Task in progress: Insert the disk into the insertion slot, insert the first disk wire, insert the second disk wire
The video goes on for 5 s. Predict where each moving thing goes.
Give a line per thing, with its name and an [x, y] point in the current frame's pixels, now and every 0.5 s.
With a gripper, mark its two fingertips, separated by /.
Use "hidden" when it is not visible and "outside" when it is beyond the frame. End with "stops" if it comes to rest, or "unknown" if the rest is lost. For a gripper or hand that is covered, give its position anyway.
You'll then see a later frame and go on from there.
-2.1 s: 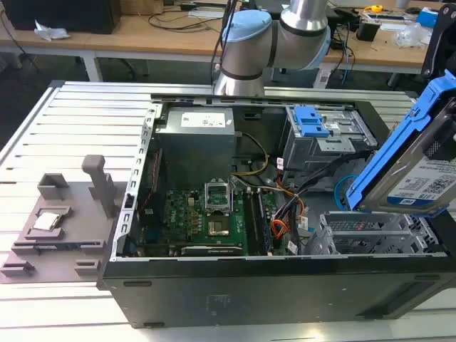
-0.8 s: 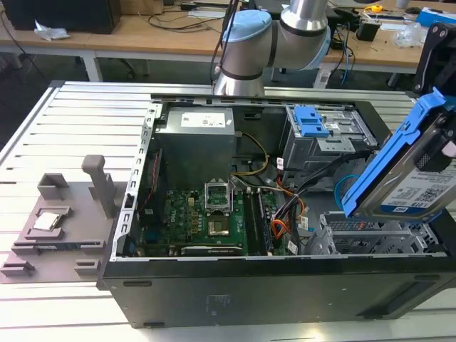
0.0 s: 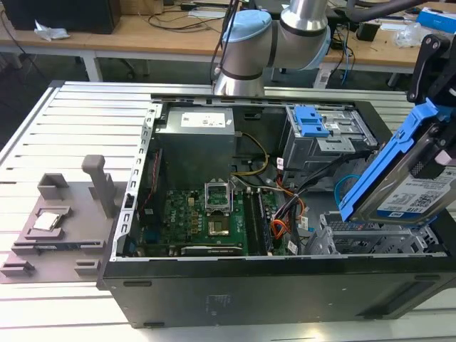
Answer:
hard disk in blue caddy: [415, 172] [412, 176] [410, 179] [408, 182] [404, 179] [400, 175] [397, 173] [395, 178] [393, 182] [390, 188] [385, 195]
black two-finger gripper: [424, 173]/[420, 163] [421, 177]/[417, 167] [419, 180]/[414, 170] [416, 184]/[412, 174] [411, 182]/[407, 172] [406, 178]/[402, 168] [401, 176]/[398, 166] [399, 180]/[396, 170] [397, 185]/[393, 175] [393, 190]/[390, 180] [388, 197]/[384, 187]

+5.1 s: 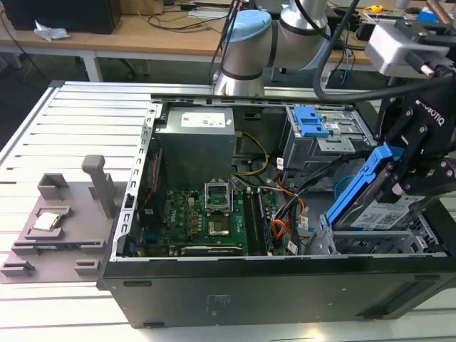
hard disk in blue caddy: [384, 196] [380, 201] [372, 213] [359, 234] stops
black two-finger gripper: [387, 199]/[383, 189] [383, 204]/[379, 194] [383, 205]/[377, 190] [384, 207]/[373, 183] [382, 203]/[374, 187] [380, 200]/[376, 190] [378, 197]/[376, 192] [380, 197]/[377, 192] [383, 197]/[380, 192] [387, 198]/[384, 192] [388, 201]/[383, 196]

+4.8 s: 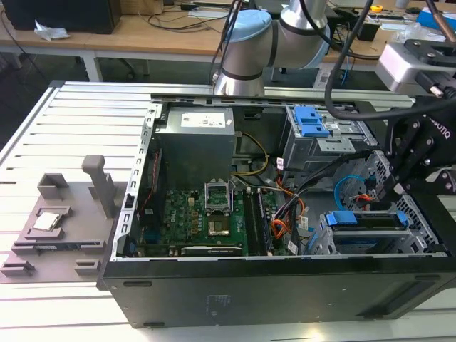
black two-finger gripper: [389, 199]/[385, 192] [386, 204]/[380, 200] [386, 205]/[380, 201] [386, 206]/[380, 200] [388, 207]/[381, 199] [390, 208]/[382, 197] [392, 209]/[383, 195] [394, 209]/[384, 194] [388, 208]/[379, 191] [385, 208]/[376, 192] [384, 209]/[375, 194]

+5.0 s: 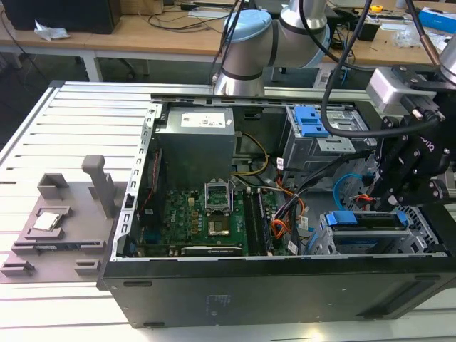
black two-finger gripper: [384, 209]/[375, 194] [384, 210]/[376, 197] [384, 211]/[377, 200] [384, 211]/[378, 203] [384, 212]/[379, 207] [384, 212]/[379, 208] [385, 213]/[380, 209] stops

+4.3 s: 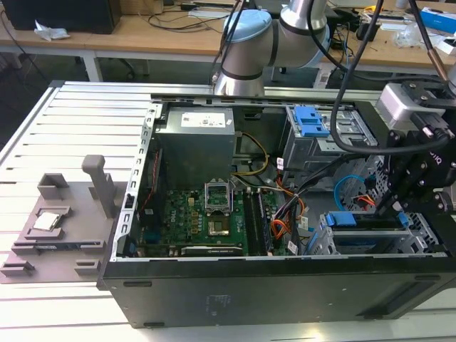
black two-finger gripper: [386, 215]/[381, 211] [386, 215]/[381, 211] [386, 216]/[381, 211] [386, 216]/[381, 212] [386, 216]/[381, 212] [385, 217]/[380, 213] [384, 218]/[379, 214] [389, 215]/[383, 206] [395, 210]/[387, 197] [398, 204]/[390, 194] [401, 198]/[394, 191]

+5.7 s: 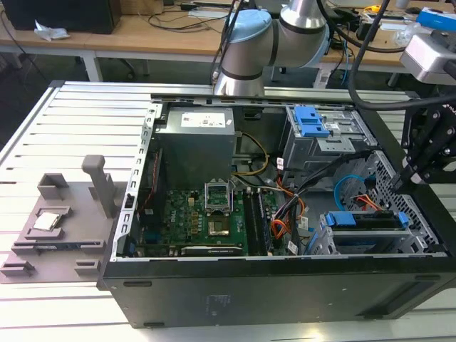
black two-finger gripper: [405, 190]/[398, 186] [406, 190]/[398, 185] [404, 190]/[395, 182] [396, 189]/[387, 177] [388, 188]/[379, 172] [380, 188]/[371, 169] [372, 190]/[364, 174] [370, 186]/[363, 180] [370, 186]/[364, 180] [372, 195]/[365, 189] [373, 209]/[367, 202]

